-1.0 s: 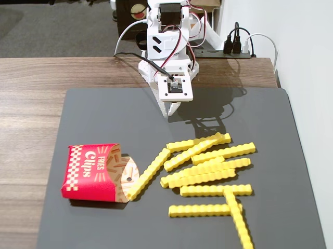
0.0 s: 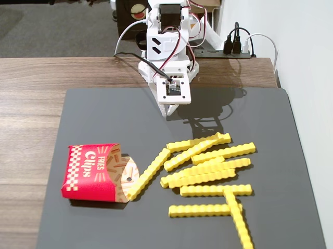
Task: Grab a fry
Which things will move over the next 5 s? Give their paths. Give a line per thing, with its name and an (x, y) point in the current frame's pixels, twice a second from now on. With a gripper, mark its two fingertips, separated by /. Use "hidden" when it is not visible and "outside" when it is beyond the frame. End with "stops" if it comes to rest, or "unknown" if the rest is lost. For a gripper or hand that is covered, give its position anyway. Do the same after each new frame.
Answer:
yellow crinkle fry: (199, 143) (199, 143) (199, 143) (199, 143) (199, 143) (199, 143) (199, 143) (199, 143) (198, 136) (207, 131) (207, 121)
gripper: (166, 115)/(166, 115) (167, 107)/(167, 107) (156, 109)/(156, 109) (153, 122)/(166, 112) (160, 141)/(167, 127) (174, 147)/(177, 131) (178, 152)/(180, 136) (178, 152)/(178, 147) (176, 143)/(176, 140) (179, 130)/(180, 127) (192, 111)/(196, 110)

